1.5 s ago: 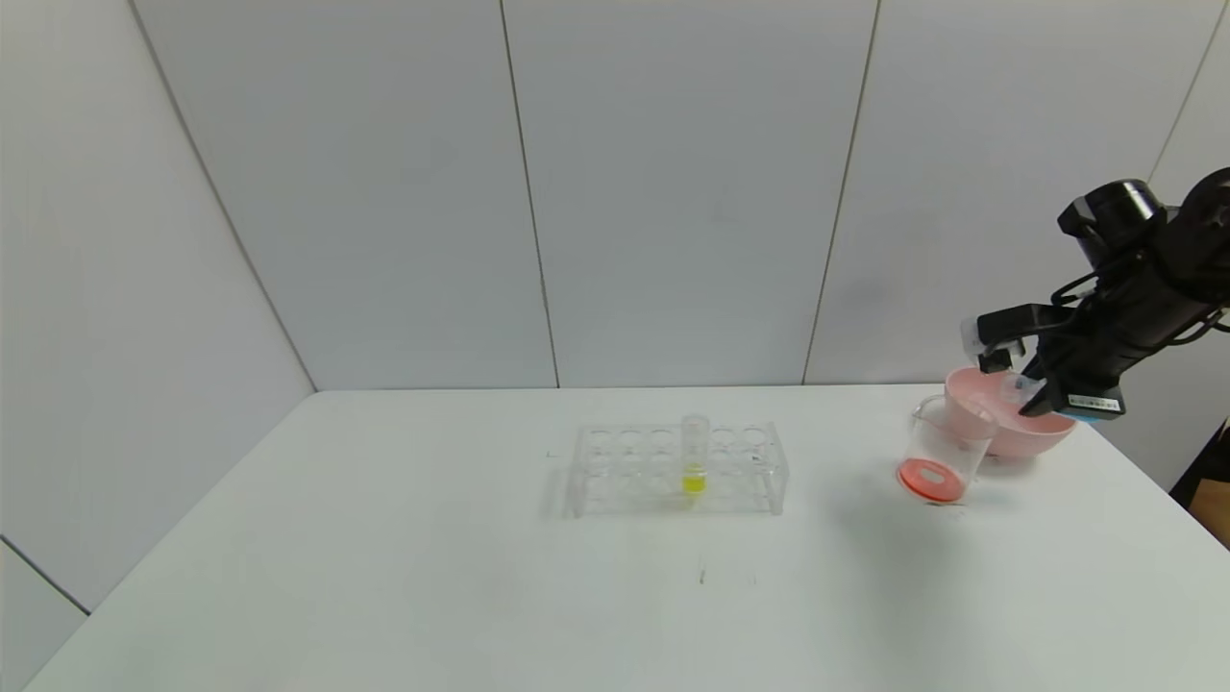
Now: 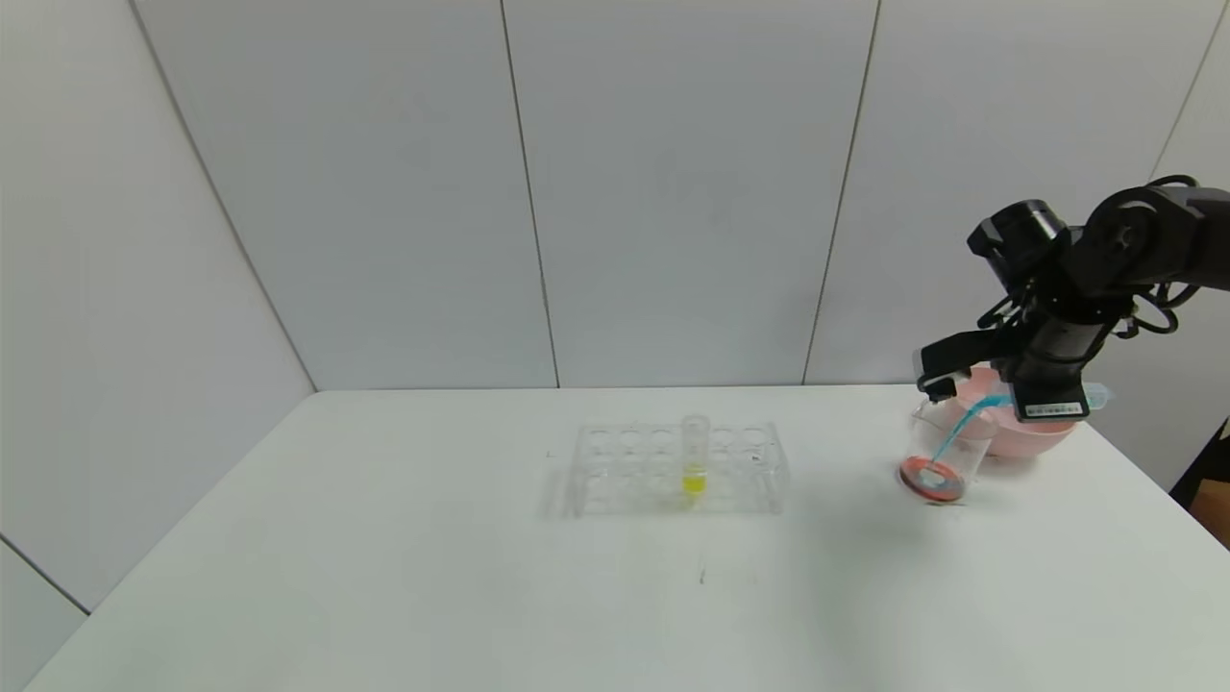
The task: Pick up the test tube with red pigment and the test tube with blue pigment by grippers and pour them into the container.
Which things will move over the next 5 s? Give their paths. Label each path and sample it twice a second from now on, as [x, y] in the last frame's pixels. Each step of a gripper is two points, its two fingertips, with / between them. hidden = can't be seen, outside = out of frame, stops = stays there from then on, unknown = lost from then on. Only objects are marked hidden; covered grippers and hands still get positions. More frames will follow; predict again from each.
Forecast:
clear test tube for blue pigment: [1055, 398] [1060, 385] [1055, 374] [1029, 368] [997, 353] [1030, 330] [1067, 313] [1074, 313] [1045, 333] [1015, 361] [996, 383]
robot's right gripper: [1021, 408]/[1015, 386] [1033, 399]/[1026, 377] [1020, 394]/[1010, 373] [988, 394]/[981, 372] [971, 356]/[977, 337] [1007, 300]/[1021, 293] [1061, 277]/[1082, 276] [1074, 279]/[1096, 280] [1034, 299]/[1055, 300] [1007, 320]/[1040, 322] [983, 320]/[1042, 323]

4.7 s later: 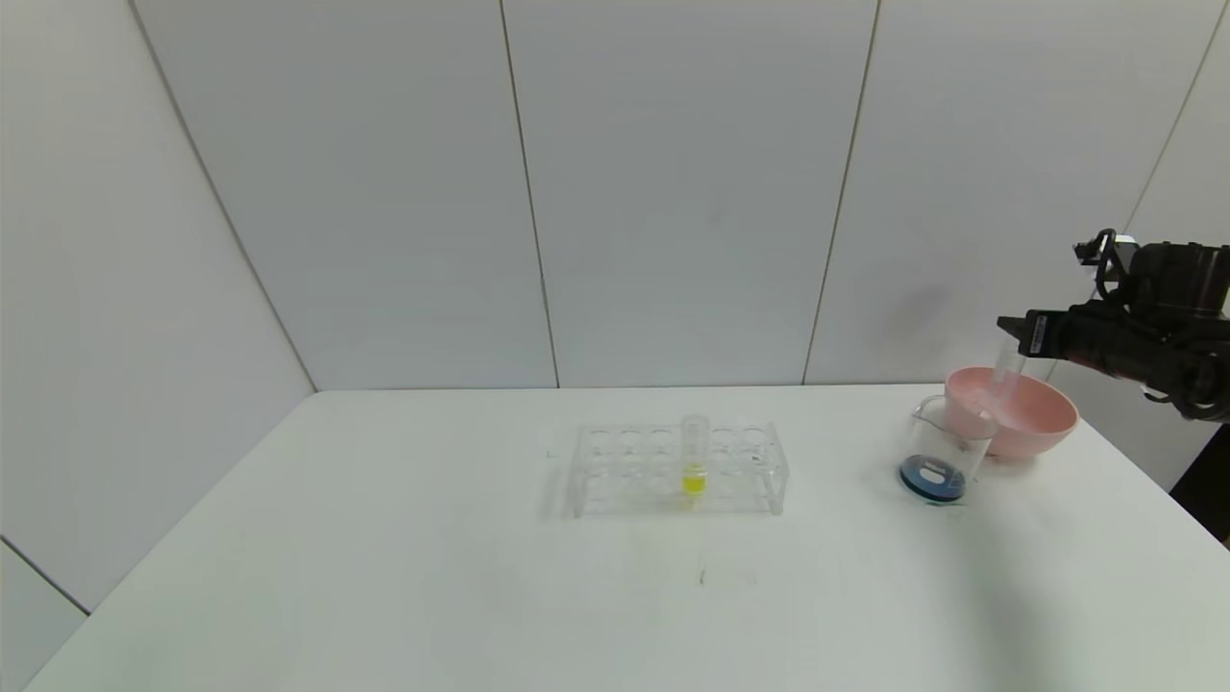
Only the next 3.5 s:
clear test tube for blue pigment: [1007, 371] [991, 390] stops
robot's right gripper: [1001, 322]/[1044, 324] [954, 321]/[1016, 325] [882, 320]/[955, 324] [1022, 229]/[1122, 242] outside outside outside outside

